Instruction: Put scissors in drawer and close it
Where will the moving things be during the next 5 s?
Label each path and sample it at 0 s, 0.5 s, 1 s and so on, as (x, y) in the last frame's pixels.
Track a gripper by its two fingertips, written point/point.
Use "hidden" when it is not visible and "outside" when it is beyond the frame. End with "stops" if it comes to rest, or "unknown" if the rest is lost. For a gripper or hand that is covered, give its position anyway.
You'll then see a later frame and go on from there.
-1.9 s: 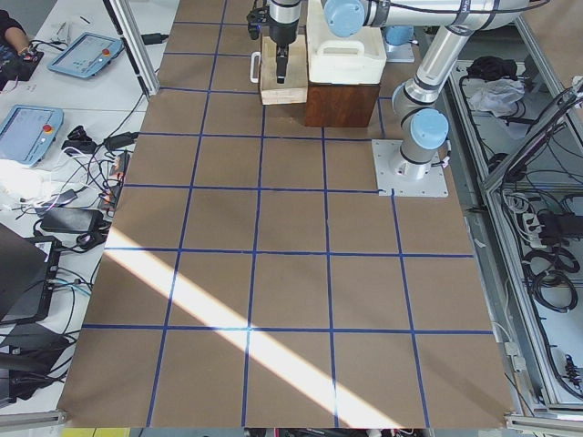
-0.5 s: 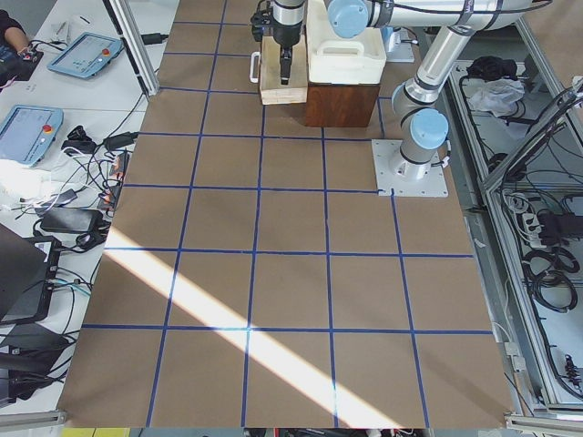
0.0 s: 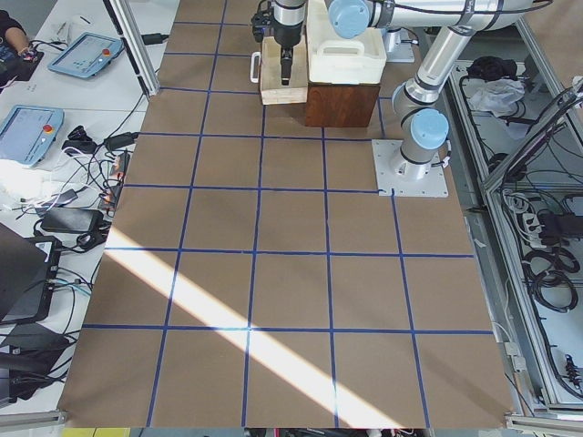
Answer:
robot's right gripper: outside outside outside outside (288, 1)/outside (288, 2)/outside (288, 4)/(272, 1) (288, 4)/(273, 2) (287, 4)/(275, 2) stops

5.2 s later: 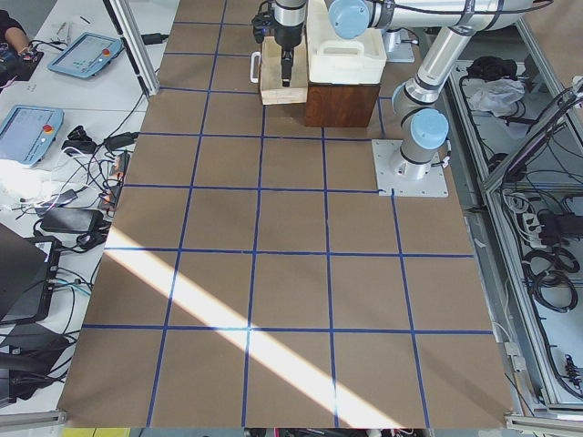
orange-handled scissors: hidden hidden hidden hidden hidden hidden hidden (273, 47) (274, 53) (276, 60) (277, 64)
robot's right gripper: (285, 3)/(278, 2) outside outside outside outside (274, 14)/(265, 12) (275, 28)/(266, 26) (277, 42)/(268, 41) (278, 51)/(269, 49) (280, 56)/(271, 55) (281, 61)/(272, 60)

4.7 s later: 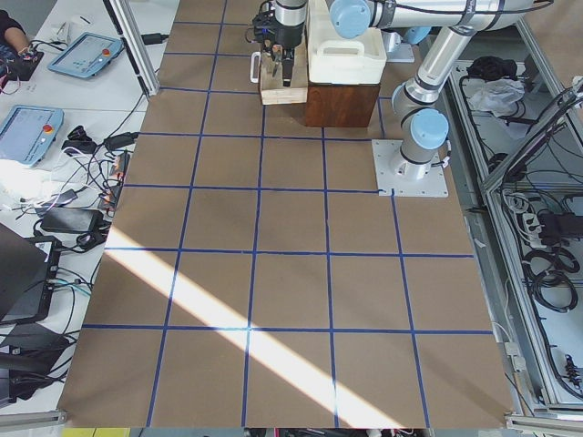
robot's left gripper: (287, 87)/(288, 67) (287, 86)/(288, 67) (288, 85)/(289, 66) (291, 84)/(292, 65) (292, 84)/(293, 65) (292, 84)/(293, 64) (292, 84)/(293, 64) (292, 84)/(293, 64) (290, 86)/(291, 67) (287, 89)/(288, 70) (274, 92)/(273, 73)
robot's right gripper: (280, 58)/(271, 57) (281, 61)/(272, 60) (281, 63)/(272, 63) (281, 66)/(272, 65) (282, 68)/(273, 67) (282, 69)/(273, 68) (284, 69)/(272, 68) (289, 63)/(267, 61) (285, 42)/(263, 37) (279, 6)/outside outside

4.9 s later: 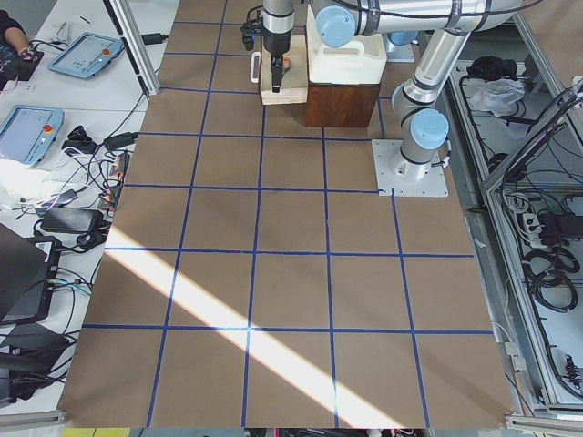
robot's left gripper: (276, 92)/(276, 73) (262, 83)/(262, 65) (247, 84)/(247, 67) (242, 87)/(242, 71) (243, 91)/(244, 75) (244, 95)/(244, 80) (246, 94)/(243, 79) (250, 94)/(247, 79) (254, 92)/(251, 78) (257, 90)/(255, 76) (261, 88)/(258, 74)

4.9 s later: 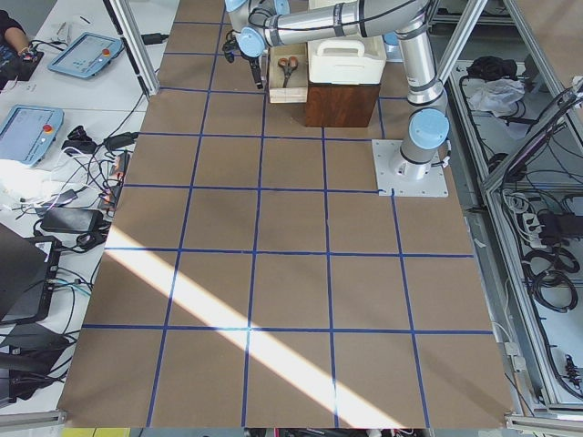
orange-handled scissors: (288, 70) (292, 70) (297, 70) (300, 70) hidden hidden hidden hidden hidden hidden hidden
wooden drawer with white handle: (291, 70) (296, 70) (301, 70) (306, 70) (312, 70) (319, 69) (323, 69) stops
robot's left gripper: (260, 88)/(258, 74) (265, 88)/(262, 75) (269, 88)/(266, 75) (275, 86)/(272, 73) (282, 83)/(280, 71) (288, 83)/(287, 71) (292, 83)/(290, 71) (295, 82)/(294, 72) stops

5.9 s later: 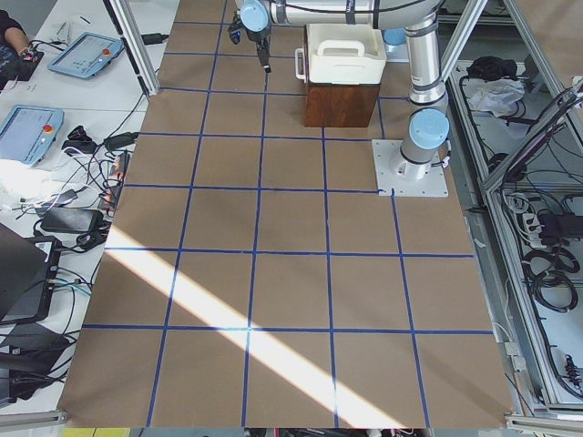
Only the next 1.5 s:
robot's left gripper: (268, 72)/(267, 58) (245, 70)/(243, 53) (243, 72)/(241, 53) (258, 75)/(256, 55)

